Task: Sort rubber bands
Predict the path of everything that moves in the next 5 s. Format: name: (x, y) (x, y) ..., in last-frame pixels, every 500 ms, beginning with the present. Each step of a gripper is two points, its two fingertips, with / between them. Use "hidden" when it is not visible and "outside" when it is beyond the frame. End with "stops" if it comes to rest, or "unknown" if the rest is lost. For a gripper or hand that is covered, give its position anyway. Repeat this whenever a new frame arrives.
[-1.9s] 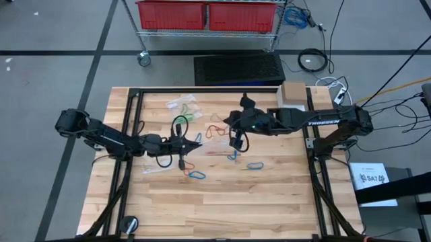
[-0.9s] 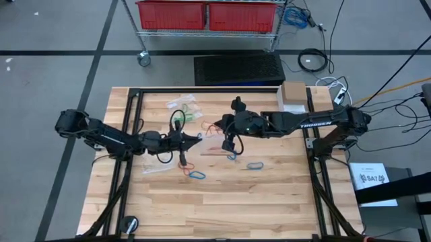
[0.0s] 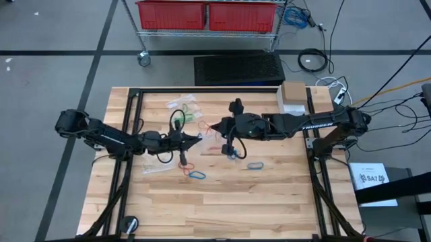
clear zip bag: (213, 143) (213, 143) (213, 143) (213, 143) (213, 143) (213, 142) (212, 139) (206, 133) (197, 126) (193, 125) (193, 124)
red rubber band: (205, 125) (205, 126) (204, 125) (204, 129) (206, 133) (208, 136) (210, 138) (204, 137) (194, 133) stops
robot's left gripper: (202, 139)/(202, 139) (202, 139)/(202, 139) (202, 139)/(202, 139) (202, 139)/(202, 139) (202, 139)/(202, 139) (202, 139)/(202, 139) (202, 139)/(202, 139) (196, 131)/(196, 131) (184, 124)/(184, 124) stops
robot's right gripper: (212, 128)/(212, 128) (212, 127)/(212, 127) (211, 125)/(211, 125) (211, 125)/(211, 125) (214, 134)/(214, 134) (218, 137)/(219, 136) (222, 138)/(223, 130) (215, 155)/(216, 146) (193, 163)/(194, 155) (183, 172)/(185, 162) (184, 169)/(185, 164)

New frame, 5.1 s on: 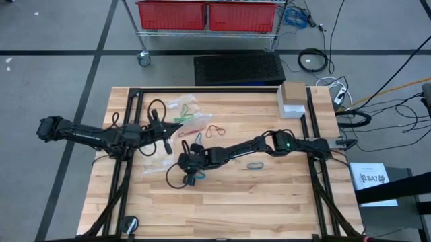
clear zip bag: (193, 124) (192, 124) (191, 126) (191, 130) (190, 128) (190, 127) (190, 126) (190, 126) (190, 126) (190, 128) (192, 133)
red rubber band: hidden hidden hidden (191, 118) (192, 118) (193, 118) (194, 118) (194, 118) (195, 121) (195, 124) (196, 129)
robot's right gripper: (184, 167)/(185, 165) (181, 165)/(181, 165) (187, 138)/(187, 138) (196, 116)/(196, 116) (197, 120)/(197, 120) (199, 119)/(199, 119) (199, 120)/(199, 120) (200, 121)/(200, 121) (200, 124)/(200, 124) (202, 121)/(202, 121) (200, 128)/(200, 128)

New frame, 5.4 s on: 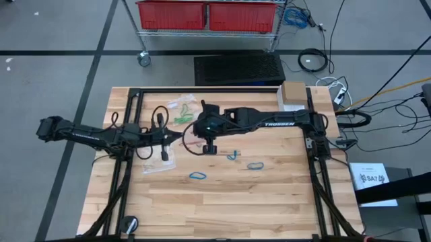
clear zip bag: (194, 137) (197, 138) (197, 136) (191, 126) (186, 124) stops
red rubber band: (192, 143) (195, 144) (195, 141) (185, 133) stops
robot's left gripper: (185, 134)/(185, 134) (187, 134)/(187, 134) (186, 132)/(186, 132) (179, 126)/(179, 126) (174, 124)/(174, 124) stops
robot's right gripper: (198, 132)/(198, 132) (197, 138)/(197, 134) (199, 137)/(199, 128) (218, 139)/(218, 131) (210, 135)/(212, 129) (208, 139)/(209, 135) (209, 137)/(209, 137) (217, 139)/(217, 139) (222, 138)/(222, 138) (225, 138)/(226, 135) (216, 135)/(218, 129)

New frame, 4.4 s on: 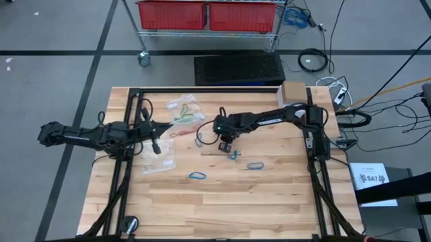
robot's right gripper: (224, 138)/(225, 136) (219, 135)/(221, 130) (216, 133)/(221, 123) (219, 138)/(222, 131) (223, 142)/(223, 141) (215, 144)/(215, 144) (193, 127)/(193, 127) (192, 118)/(192, 118) (189, 120)/(189, 120) (190, 124)/(190, 124) (190, 131)/(190, 129)

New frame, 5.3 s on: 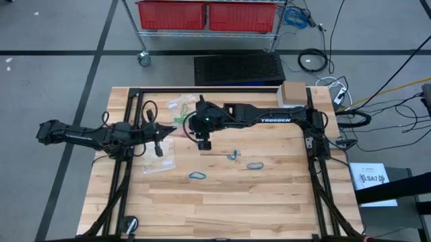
clear zip bag: (187, 130) (190, 128) (199, 129) (216, 129) (228, 131) (232, 135) (233, 136) (230, 136) (223, 136) (218, 136) (218, 136)
red rubber band: (185, 136) (185, 134) (194, 135) (212, 133) (223, 130) (224, 130) (223, 132) (220, 136) (216, 138) stops
red rubber band: (191, 133) (192, 131) (199, 132) (215, 130) (227, 126) (230, 125) (228, 127) (223, 131) (218, 136) (215, 140) (215, 139)
red rubber band: hidden (191, 128) (198, 130) hidden (226, 126) (226, 127) (225, 129) (221, 132) (216, 135) (213, 138) (212, 138)
robot's left gripper: (178, 128)/(178, 128) (180, 127)/(180, 127) (193, 124)/(193, 124) (221, 121)/(221, 121) (229, 124)/(230, 129) (216, 111)/(218, 118) (208, 113)/(210, 119) (202, 110)/(203, 116) (206, 123)/(205, 130) (210, 128)/(209, 135) (210, 129)/(210, 133)
robot's right gripper: (190, 132)/(190, 127) (212, 127)/(212, 123) (239, 131)/(239, 131) (245, 135)/(245, 135) (250, 132)/(252, 131) (246, 134)/(251, 133) (244, 132)/(249, 131) (236, 125)/(236, 124) (224, 130)/(224, 130) (221, 132)/(221, 132) (221, 132)/(221, 132)

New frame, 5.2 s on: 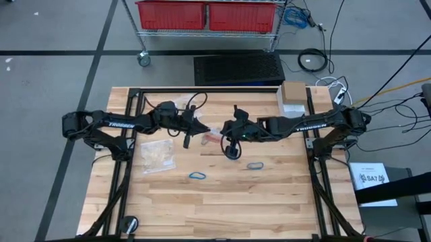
clear zip bag: (218, 136) (217, 136) (217, 134) (215, 135) (213, 136) (212, 136) (213, 136) (213, 135) (214, 131) (216, 122) (219, 114)
red rubber band: (213, 140) (212, 140) (212, 139) (210, 139) (208, 140) (207, 140) (207, 139) (206, 139) (207, 136) (210, 129) (213, 121)
red rubber band: (215, 139) (215, 139) (215, 138) (213, 139) (211, 140) (210, 140) (210, 139) (210, 139) (211, 135) (213, 128) (216, 120)
red rubber band: (212, 138) (211, 138) (211, 137) (210, 137) (209, 138) (208, 138) (208, 138) (208, 138) (209, 134) (212, 126) (214, 119)
robot's left gripper: (210, 130)/(210, 131) (210, 130)/(210, 131) (210, 132)/(210, 132) (210, 132)/(210, 132) (210, 130)/(210, 130) (210, 129)/(210, 129) (210, 129)/(210, 129) (210, 129)/(210, 129) (212, 121)/(212, 121) (214, 103)/(214, 103) (210, 97)/(212, 100)
robot's right gripper: (221, 132)/(221, 132) (215, 133)/(217, 128) (212, 132)/(213, 126) (212, 130)/(212, 129) (221, 133)/(221, 133) (233, 136)/(233, 136) (238, 137)/(238, 137) (240, 137)/(240, 134) (238, 139)/(240, 130) stops

